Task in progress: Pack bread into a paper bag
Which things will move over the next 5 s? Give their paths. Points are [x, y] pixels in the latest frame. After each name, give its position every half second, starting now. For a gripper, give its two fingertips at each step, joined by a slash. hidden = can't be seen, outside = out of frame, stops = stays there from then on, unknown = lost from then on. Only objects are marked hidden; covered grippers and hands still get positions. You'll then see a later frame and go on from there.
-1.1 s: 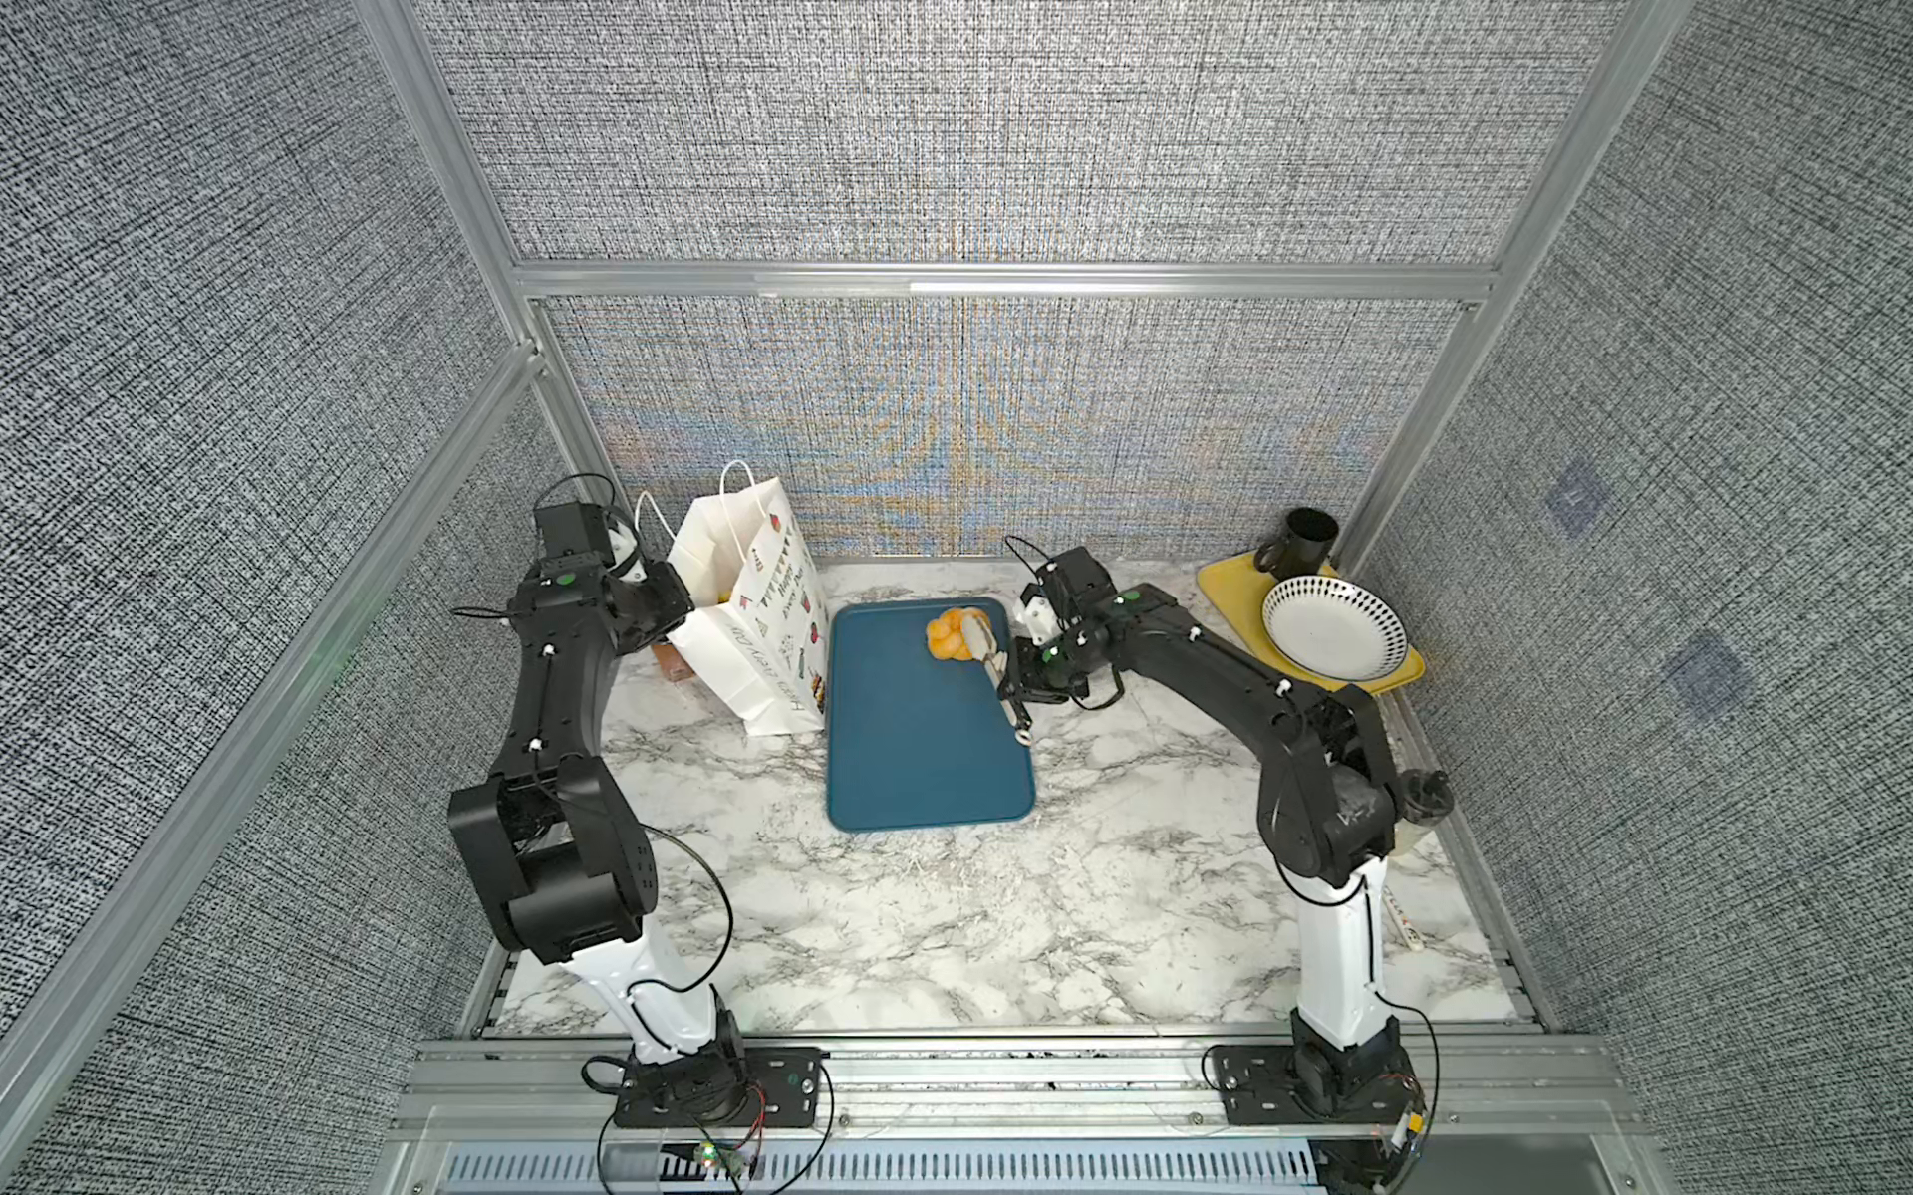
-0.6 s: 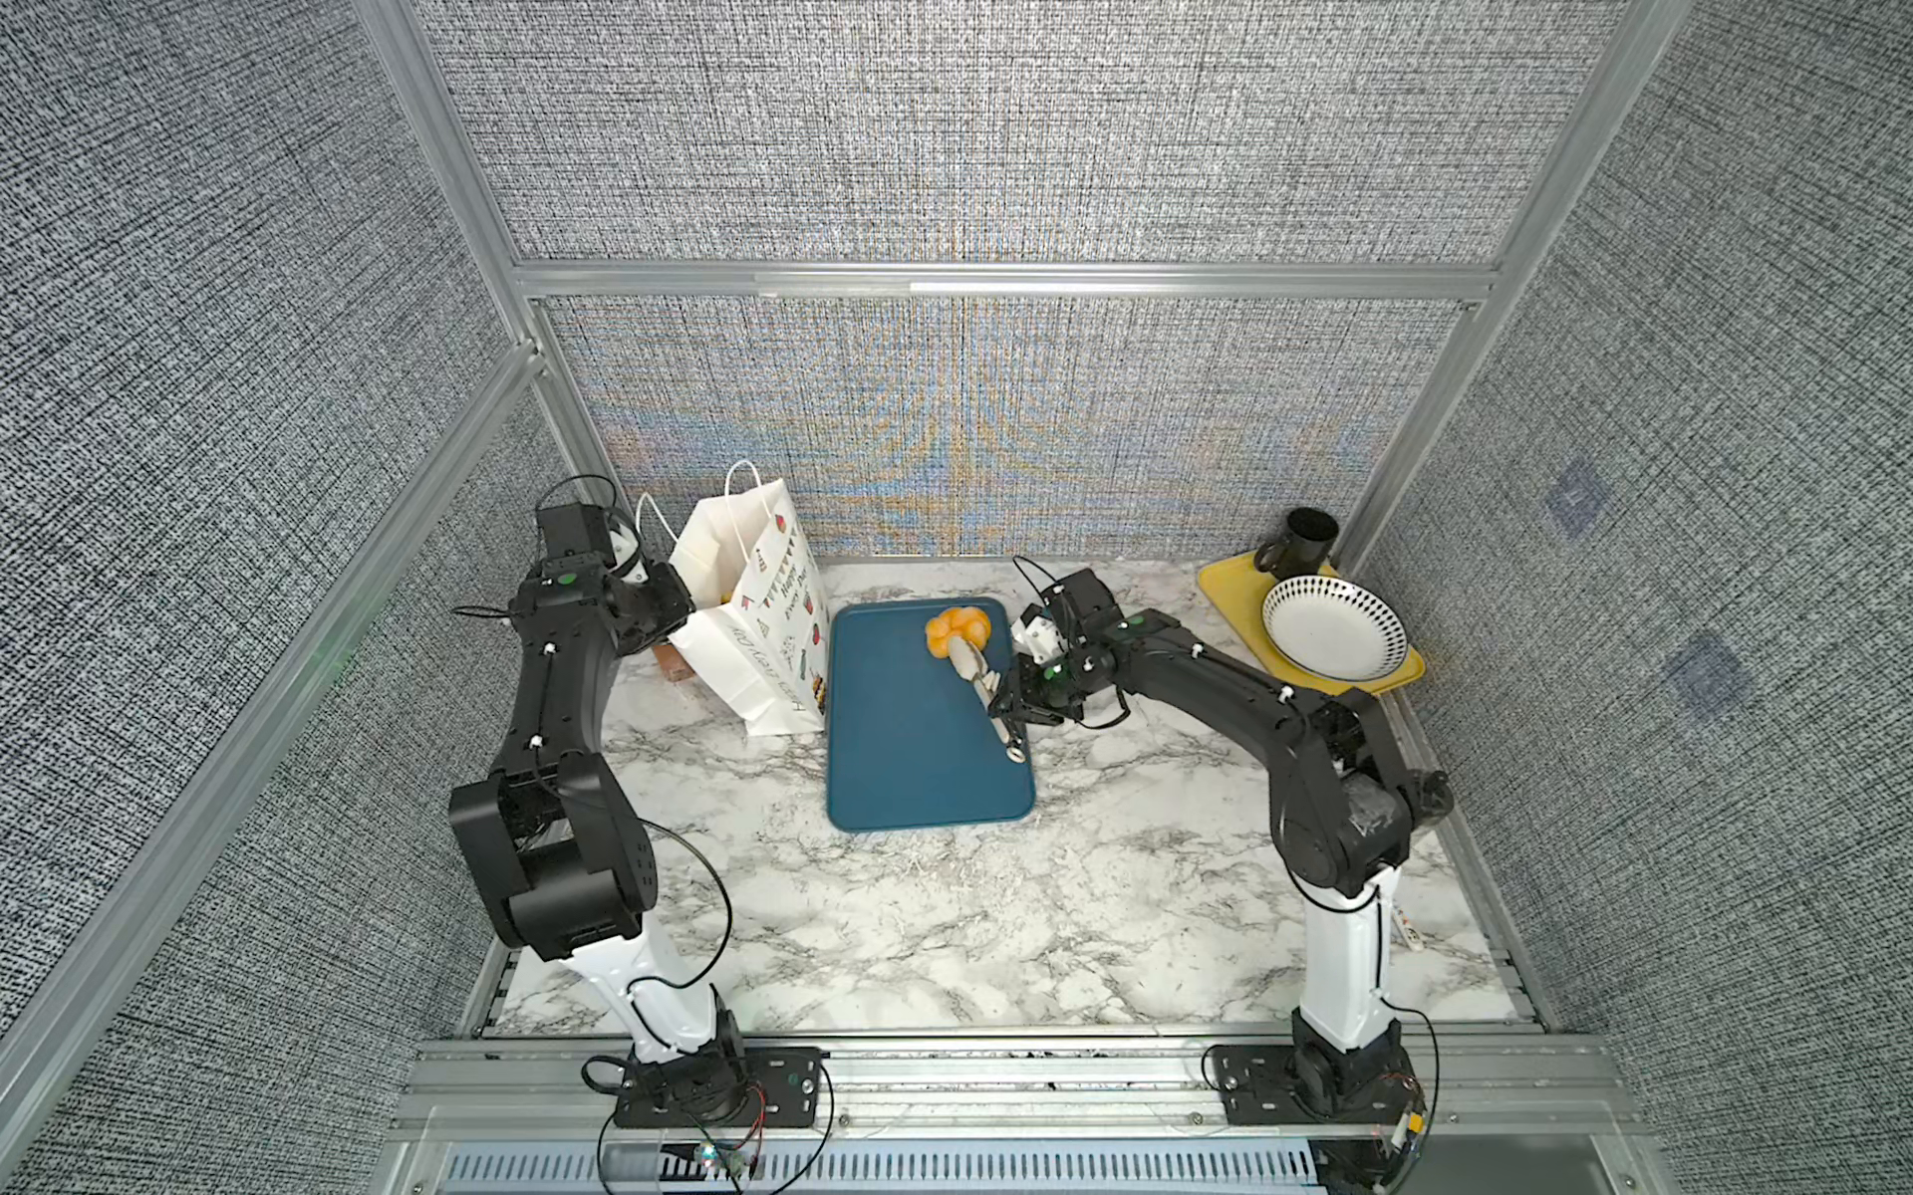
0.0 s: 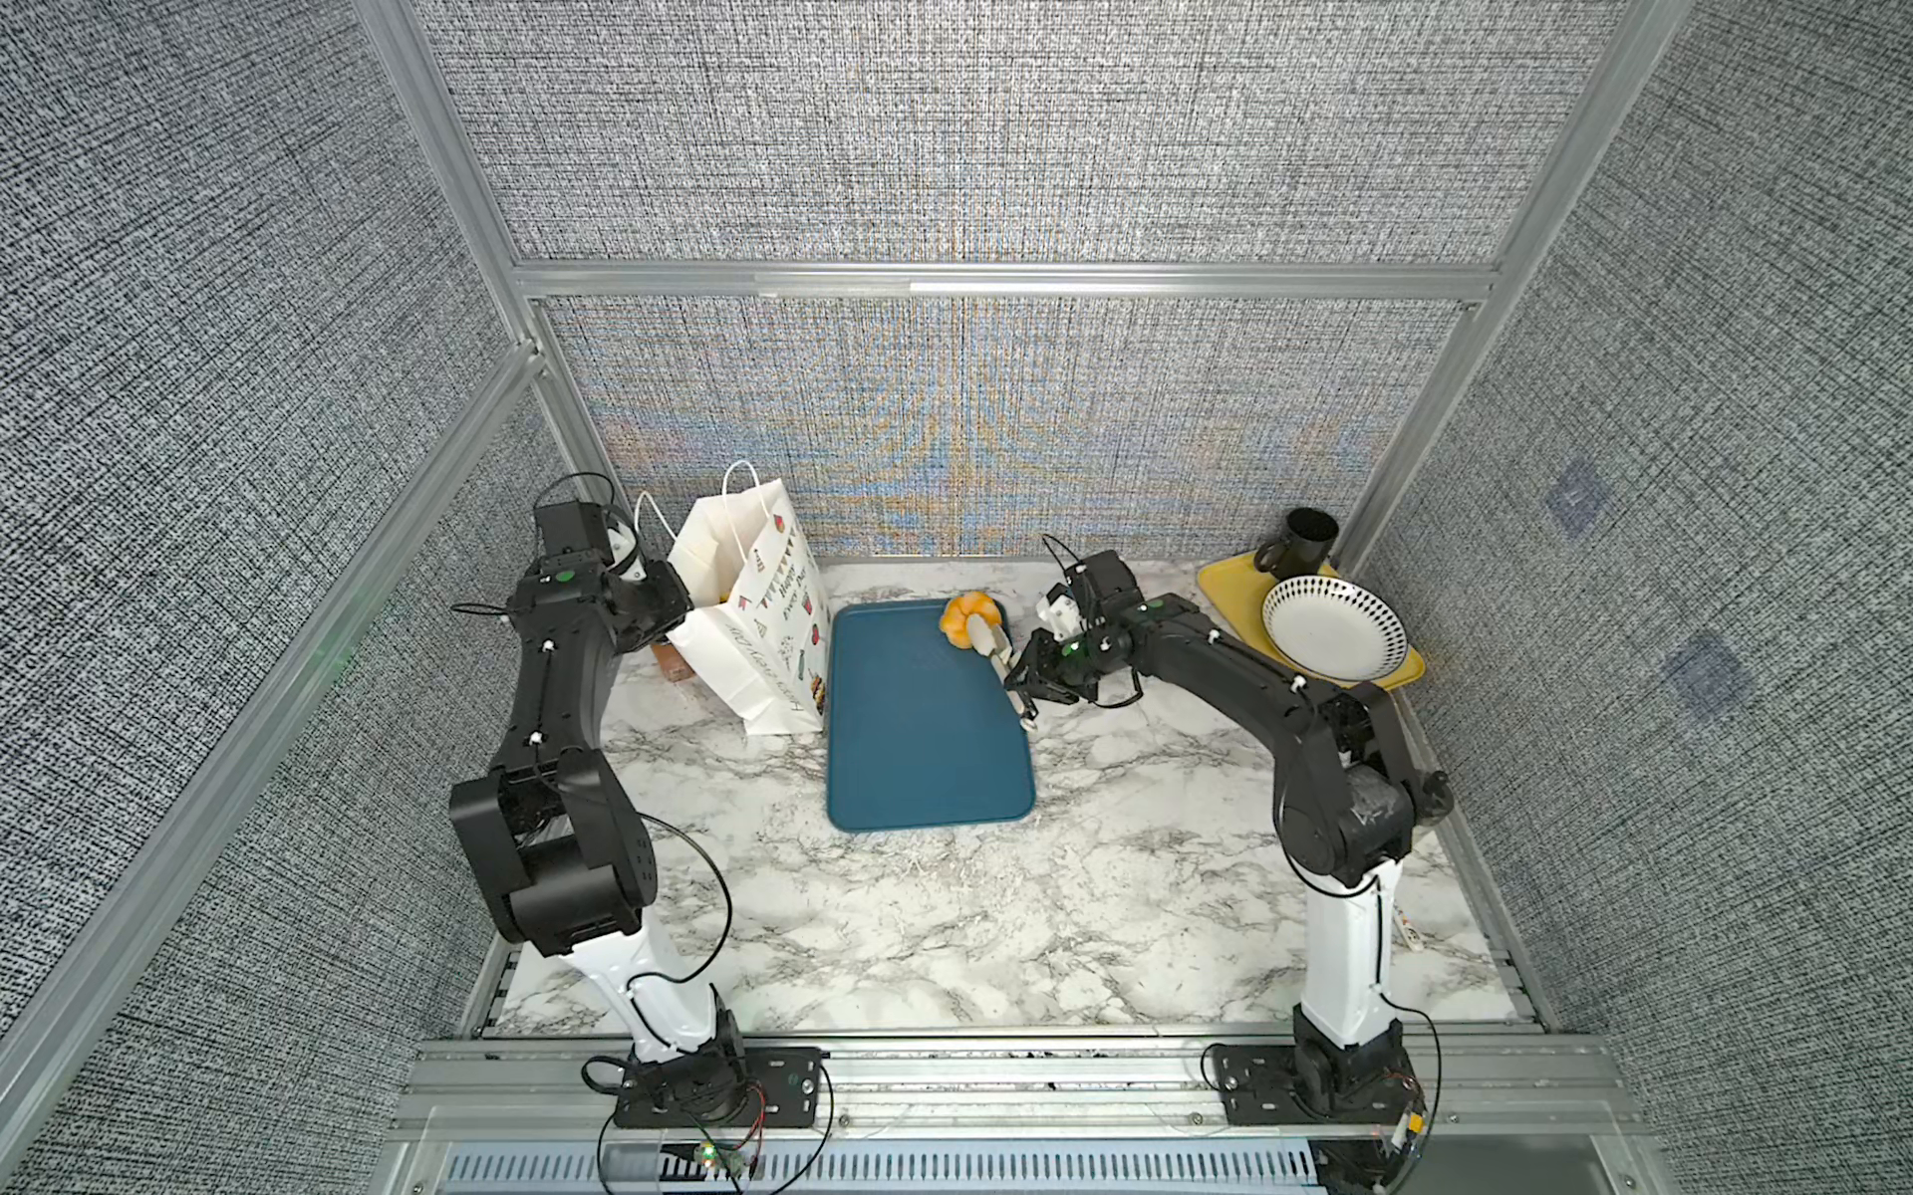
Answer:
golden bread roll: [968, 618] [973, 616] [978, 611] [980, 608] [948, 569] [879, 493] [778, 434] [714, 452] [735, 514] [735, 553] hidden
cream-tipped metal tongs: [1001, 663] [1006, 659] [1006, 657] [1007, 659] [984, 627] [927, 566] [844, 525] [793, 541] [809, 579] [811, 581] [857, 610]
robot's right gripper: [1006, 684]/[1021, 691] [1010, 674]/[1027, 682] [1003, 673]/[1021, 681] [1010, 686]/[1012, 687] [1006, 661]/[1013, 664] [931, 601]/[937, 603] [865, 565]/[870, 566] [818, 585]/[822, 586] [836, 617]/[840, 620] [835, 609]/[843, 614] [875, 667]/[877, 668]

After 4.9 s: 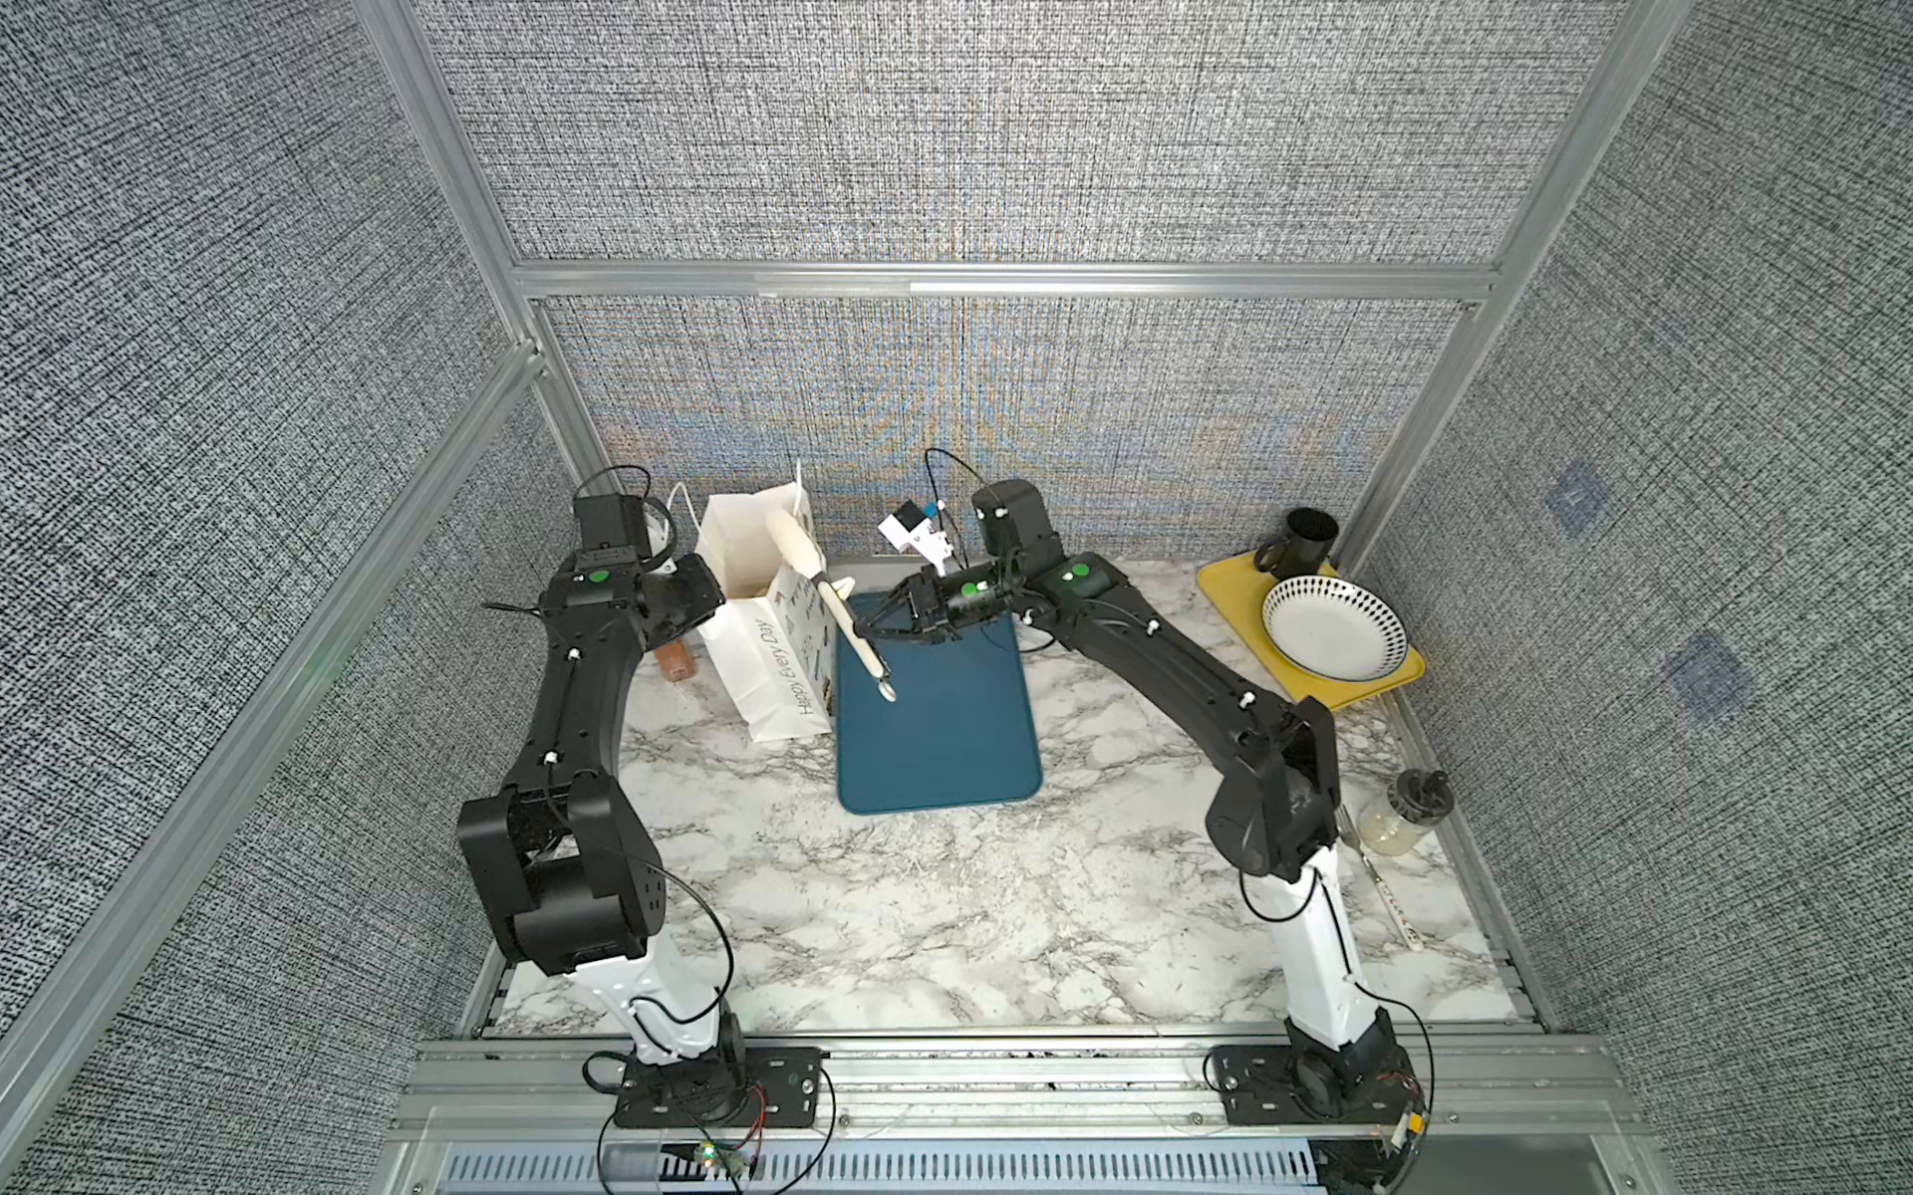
cream-tipped metal tongs: [828, 597] [973, 659] [1118, 720] [1117, 749] [1098, 745] stops
robot's left gripper: [707, 600]/[711, 598] [695, 597]/[706, 590] [682, 607]/[716, 586] [655, 608]/[723, 567] [637, 664]/[715, 624] [659, 745]/[741, 723] [701, 725]/[774, 717] [683, 745]/[756, 730] [708, 720]/[781, 714] stops
robot's right gripper: [857, 632]/[859, 633] [978, 721]/[982, 722] [1115, 749]/[1124, 751] [1115, 783]/[1125, 786] [1103, 788]/[1124, 793] [1108, 710]/[1180, 725] [1179, 649]/[1257, 660] [1224, 667]/[1300, 687] [1229, 674]/[1307, 681] [1207, 739]/[1282, 735] [1213, 718]/[1288, 716]

